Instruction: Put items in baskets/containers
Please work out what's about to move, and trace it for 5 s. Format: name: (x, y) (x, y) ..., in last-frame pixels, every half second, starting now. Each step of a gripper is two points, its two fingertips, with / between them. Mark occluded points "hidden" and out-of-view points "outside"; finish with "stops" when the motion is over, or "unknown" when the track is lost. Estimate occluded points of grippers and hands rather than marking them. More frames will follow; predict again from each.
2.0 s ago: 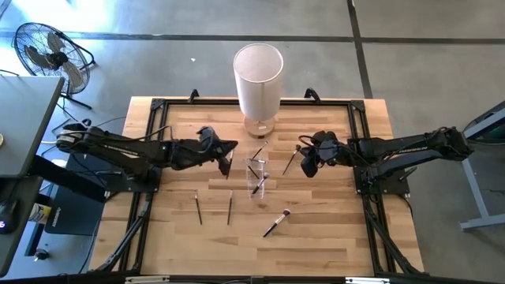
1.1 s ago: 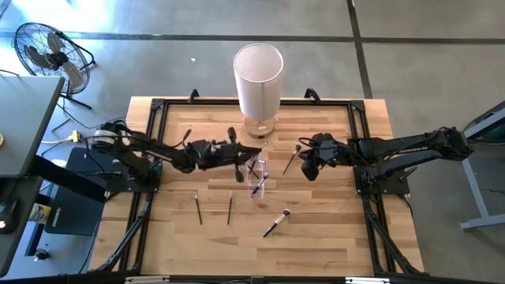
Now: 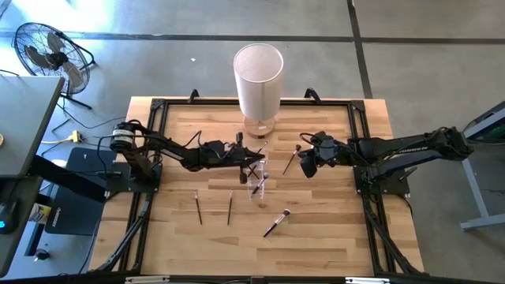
makeup brush with brown bristles: (291, 160) (291, 160) (291, 160) (291, 160) (291, 160) (291, 160) (291, 160) (291, 160) (286, 159) (278, 157) (269, 154)
robot's left gripper: (265, 157)/(265, 157) (265, 157)/(265, 158) (266, 145)/(268, 154) (252, 141)/(255, 146) (229, 176)/(230, 176) (205, 183)/(205, 183) (194, 174)/(194, 174) (193, 172)/(193, 172) (194, 172)/(194, 172) (197, 172)/(197, 172) (202, 174)/(202, 174)
robot's right gripper: (298, 155)/(299, 154) (299, 155)/(299, 154) (299, 152)/(300, 152) (299, 153)/(300, 152) (298, 155)/(299, 154) (293, 144)/(293, 143) (303, 143)/(304, 143) (295, 146)/(301, 147) (296, 150)/(300, 151) (299, 159)/(300, 159) (278, 147)/(279, 147)

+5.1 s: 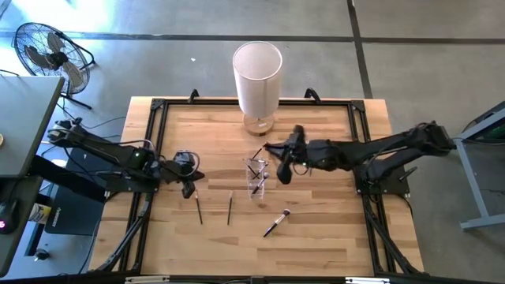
makeup brush with brown bristles: (267, 154) (252, 173) (251, 181) stops
thin black makeup brush: (198, 207) (198, 207) (198, 207) (198, 207) (198, 207) (198, 207) (198, 207) (198, 207) (197, 209) (195, 211) (216, 188)
robot's left gripper: (204, 176)/(204, 176) (211, 180)/(211, 180) (212, 179)/(212, 179) (213, 171)/(214, 174) (212, 163)/(216, 166) (185, 184)/(191, 184) (191, 191)/(196, 189) (191, 191)/(196, 190) (195, 191)/(195, 191) (202, 193)/(202, 193) (230, 175)/(230, 175)
robot's right gripper: (267, 148)/(267, 148) (249, 168)/(249, 167) (251, 176)/(252, 170) (280, 156)/(283, 150) (319, 155)/(322, 153) stops

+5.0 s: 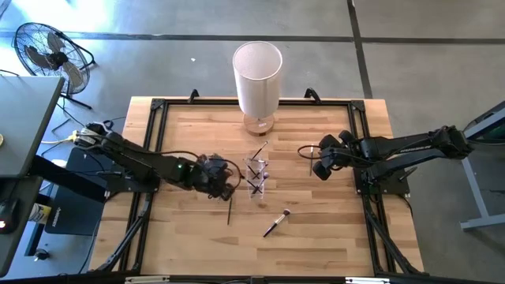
thin black makeup brush: (216, 188) (231, 144) (248, 142) (247, 147) (250, 156) (253, 162) stops
robot's left gripper: (230, 175)/(230, 175) (235, 133)/(235, 133) (254, 130)/(254, 130) (248, 137)/(248, 137) (253, 141)/(253, 143) (252, 139)/(254, 144) (239, 145)/(240, 146) (226, 176)/(226, 176) (224, 180)/(224, 180) (216, 182)/(216, 182) (212, 179)/(212, 179)
robot's right gripper: (319, 154)/(321, 151) (319, 153)/(321, 151) (313, 152)/(315, 150) (312, 150)/(314, 148) (310, 149)/(313, 147) (312, 141)/(315, 139) (316, 131)/(319, 130) (311, 142)/(314, 141) (312, 145)/(315, 145) (310, 146)/(313, 146) (305, 157)/(305, 157)

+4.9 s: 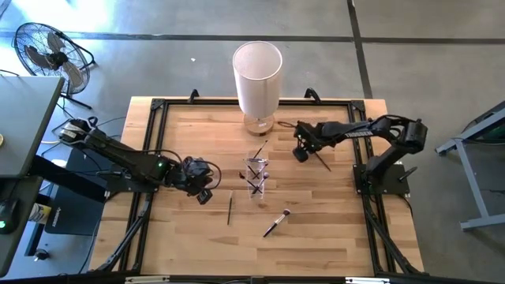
thin black makeup brush: (320, 159) (302, 170) (283, 169) (264, 168) (250, 169) stops
robot's left gripper: (213, 180)/(213, 180) (213, 177)/(213, 177) (215, 176)/(215, 176) (217, 175)/(217, 175) (219, 172)/(220, 175) (225, 169)/(228, 175) (224, 179)/(230, 182) (229, 184)/(235, 187) (228, 186)/(234, 189) (228, 185)/(229, 185) (225, 191)/(225, 191)
robot's right gripper: (306, 151)/(306, 151) (292, 153)/(292, 153) (262, 140)/(262, 140) (252, 156)/(252, 156) (254, 157)/(257, 151) (293, 158)/(294, 157) (316, 161)/(317, 160) stops

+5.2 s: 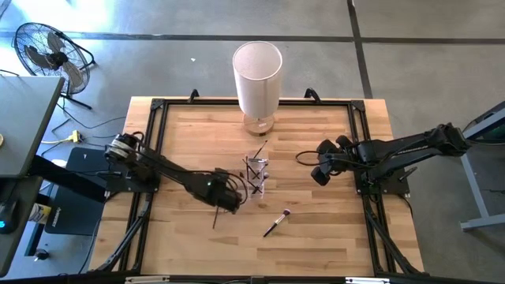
thin black makeup brush: (217, 211) (228, 207) hidden hidden (230, 208) (230, 208) hidden (212, 222) (212, 222) (213, 225) (213, 227)
robot's left gripper: (223, 190)/(223, 190) (241, 182)/(241, 182) (232, 186)/(232, 186) (236, 201)/(236, 201) (234, 200)/(236, 201) (232, 204)/(235, 207) (215, 220)/(215, 220) (214, 219)/(217, 223) (221, 204)/(225, 209) (228, 204)/(232, 209) (235, 214)/(237, 221)

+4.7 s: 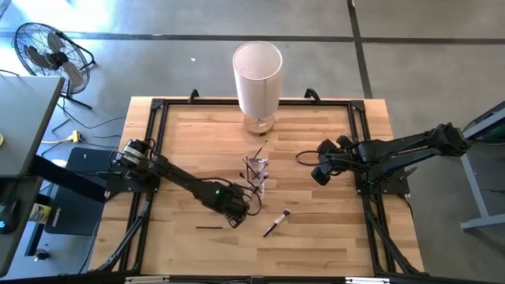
thin black makeup brush: (213, 227) (213, 227) (213, 226) (213, 225) hidden hidden hidden (260, 180) stops
robot's left gripper: (228, 204)/(232, 209) (234, 220)/(235, 227) (233, 223)/(233, 230) (232, 227)/(232, 228) (227, 217)/(227, 217) (242, 196)/(242, 196) (268, 169)/(268, 169) (273, 168)/(273, 168) (266, 170)/(266, 170) (267, 169)/(269, 174) (240, 157)/(241, 158)
robot's right gripper: (318, 159)/(319, 158) (318, 159)/(319, 158) (318, 159)/(319, 159) (318, 160)/(319, 159) (318, 161)/(319, 160) (317, 161)/(318, 160) (316, 161)/(317, 160) (316, 161)/(317, 160) (313, 161)/(313, 160) (308, 160)/(309, 160) (297, 168)/(297, 168)

